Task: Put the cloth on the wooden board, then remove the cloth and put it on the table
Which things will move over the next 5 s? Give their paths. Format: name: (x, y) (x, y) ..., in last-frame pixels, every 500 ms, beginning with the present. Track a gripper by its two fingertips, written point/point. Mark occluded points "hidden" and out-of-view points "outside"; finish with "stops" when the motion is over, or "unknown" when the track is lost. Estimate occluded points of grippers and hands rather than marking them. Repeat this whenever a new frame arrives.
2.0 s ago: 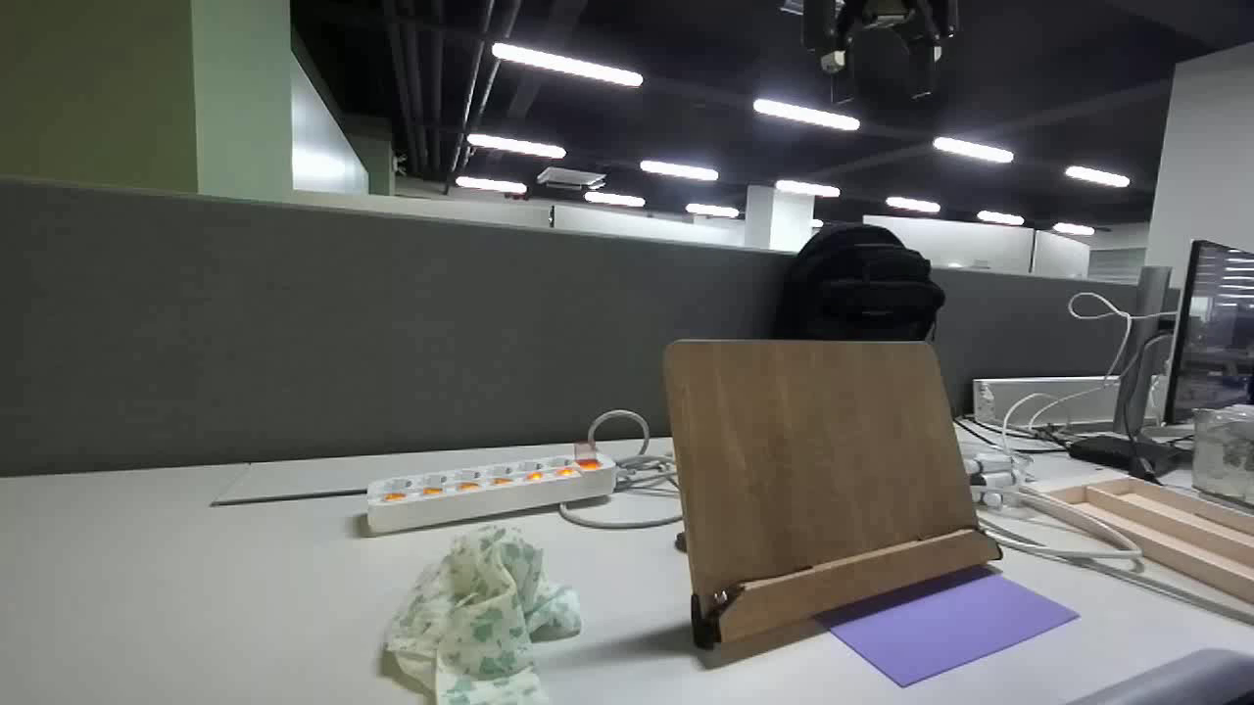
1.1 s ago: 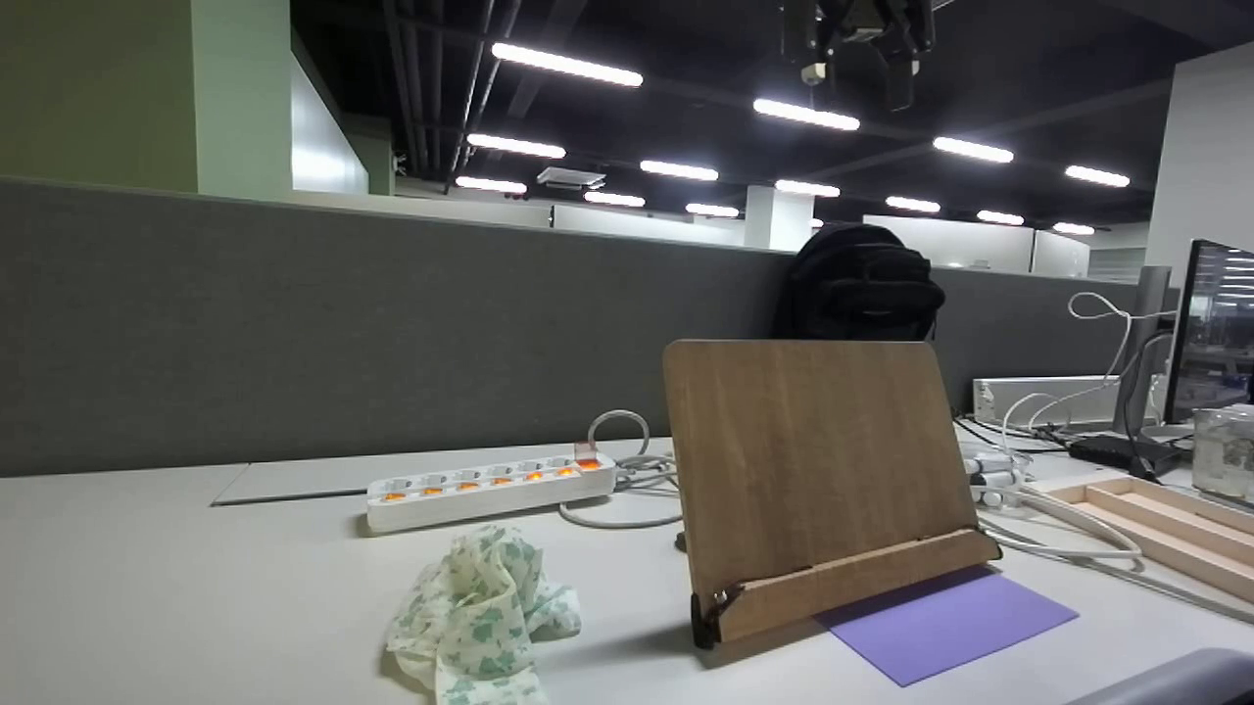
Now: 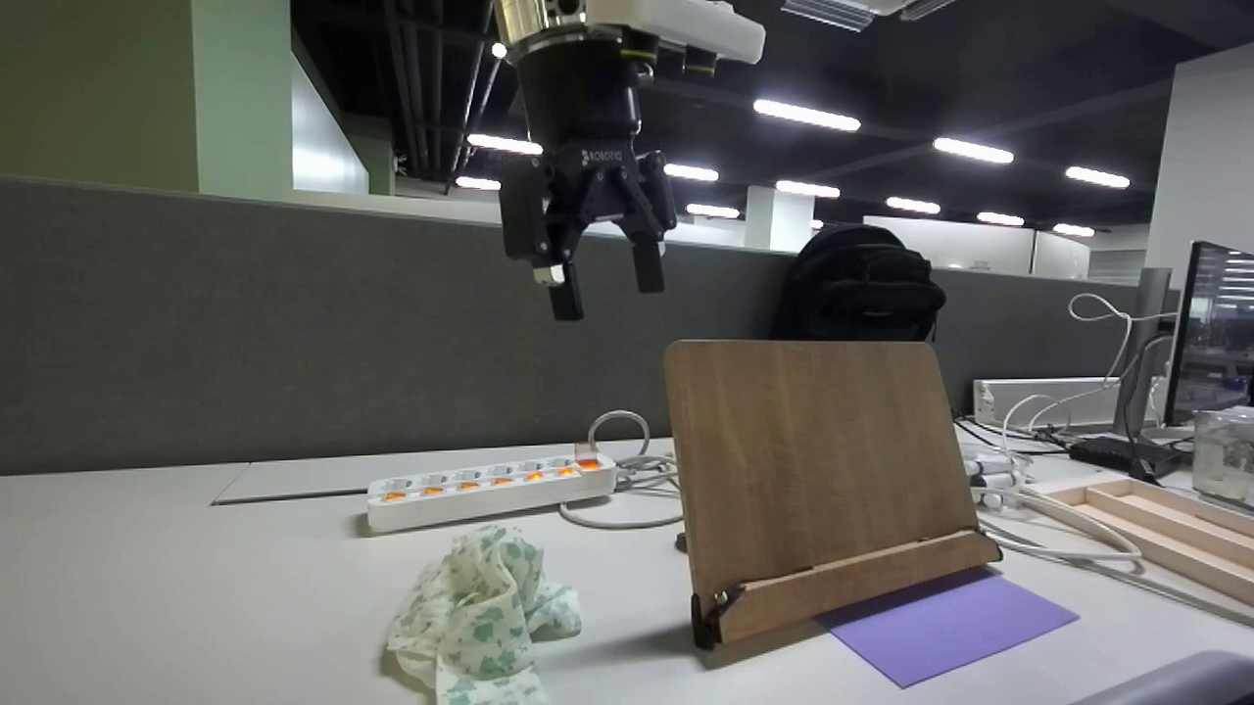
white cloth with green pattern: (480, 617) (480, 617) (480, 617) (480, 617) (480, 617) (481, 614) (490, 562) (521, 379) (600, 240) (643, 286) (661, 328)
black two-finger gripper: (568, 319)/(651, 292) (552, 328)/(634, 301) (521, 430)/(604, 392) (481, 510)/(567, 465) (480, 549)/(545, 513) (489, 541)/(524, 521) (505, 480)/(517, 473) (542, 289)/(553, 284) (613, 152)/(623, 150) (653, 200)/(664, 197) (674, 241)/(686, 237)

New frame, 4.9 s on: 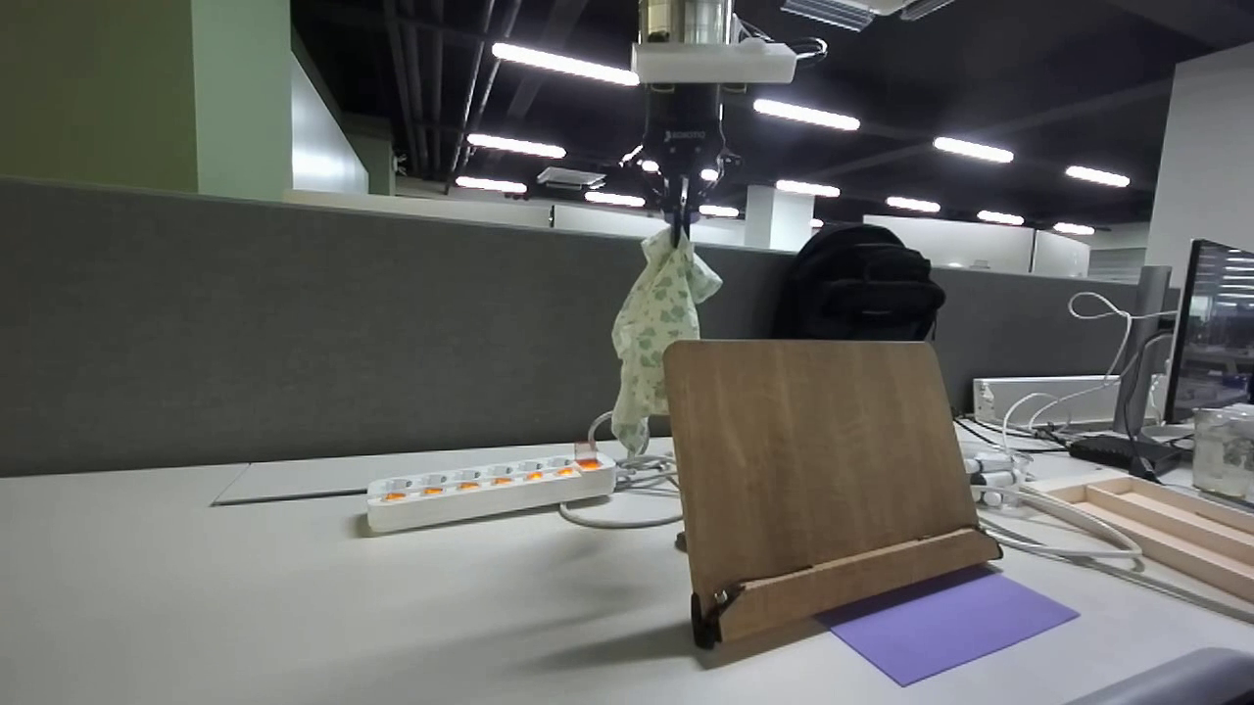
white cloth with green pattern: (662, 333) (659, 316) (668, 292) (732, 303) (786, 322) (806, 324) (829, 331) (815, 443) stops
black two-finger gripper: (674, 247)/(686, 243) (674, 224)/(686, 220) (686, 197)/(698, 193) (753, 212)/(765, 209) (812, 238)/(824, 236) (851, 262)/(863, 260) (884, 290)/(895, 286) (849, 283)/(906, 281) (766, 241)/(858, 241) (758, 233)/(846, 237) (750, 224)/(834, 234)

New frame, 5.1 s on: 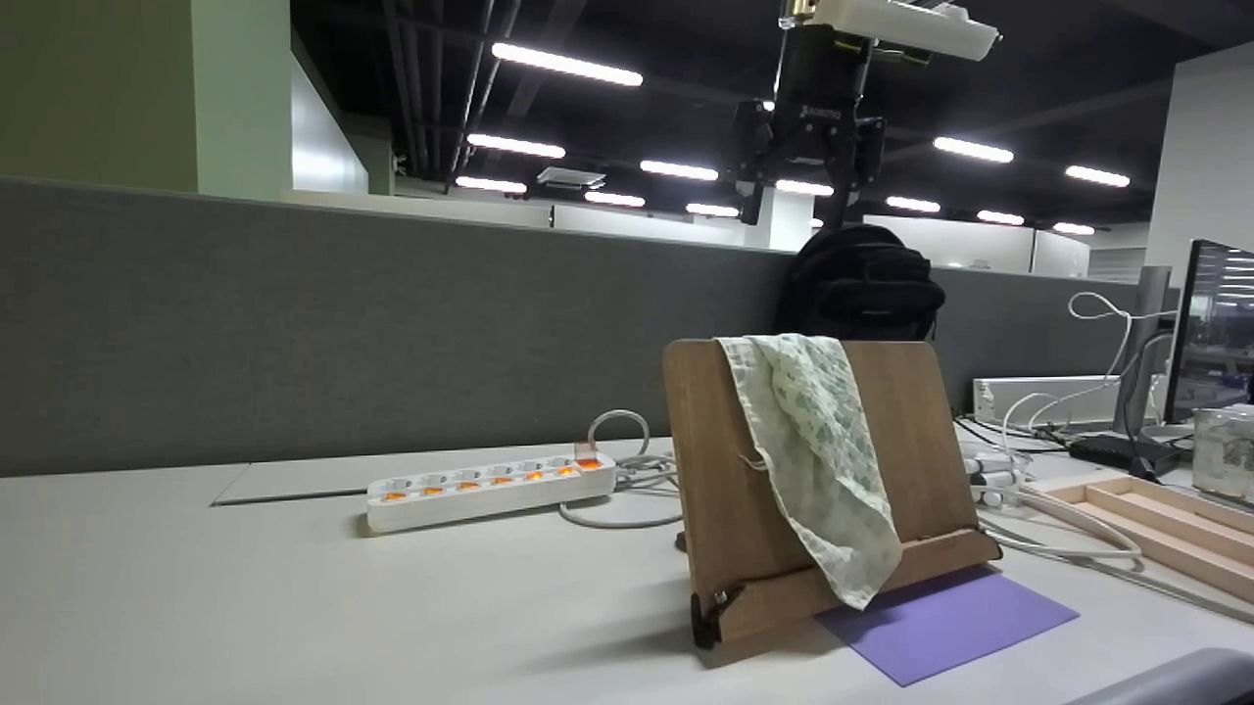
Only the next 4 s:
white cloth with green pattern: (809, 446) (809, 446) (809, 446) (785, 451) (760, 455) (726, 466) (653, 506) (580, 546) (527, 576)
black two-finger gripper: (749, 223)/(833, 233) (762, 271)/(836, 283) (766, 345)/(825, 360) (747, 349)/(788, 361) (728, 353)/(751, 362) (700, 367)/(709, 372) (636, 419)/(648, 422) (572, 471)/(587, 471) (525, 509)/(543, 507)

